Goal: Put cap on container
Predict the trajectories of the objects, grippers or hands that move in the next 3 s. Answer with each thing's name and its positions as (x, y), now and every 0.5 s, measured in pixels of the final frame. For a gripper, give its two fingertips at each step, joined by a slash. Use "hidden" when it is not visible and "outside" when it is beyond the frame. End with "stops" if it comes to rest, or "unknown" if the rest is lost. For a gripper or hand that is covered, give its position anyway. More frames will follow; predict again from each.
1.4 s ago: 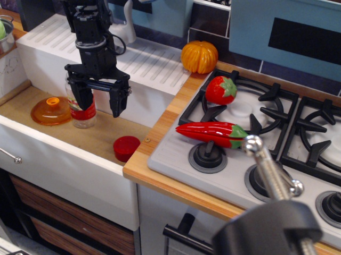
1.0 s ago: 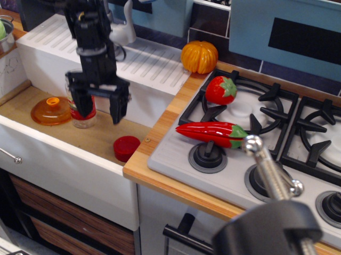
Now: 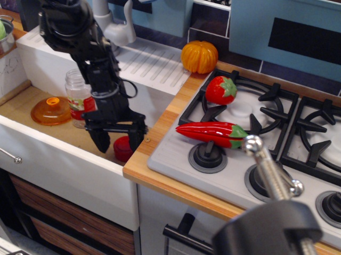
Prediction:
red cap: (127, 149) (127, 149) (128, 147) (132, 136) (133, 96) (108, 81) (84, 65)
black robot gripper: (104, 152)/(135, 153) (107, 153)/(138, 154) (112, 151)/(143, 153) (116, 140)/(145, 142) (117, 97)/(146, 106) (94, 80)/(120, 91) (71, 63)/(93, 75)

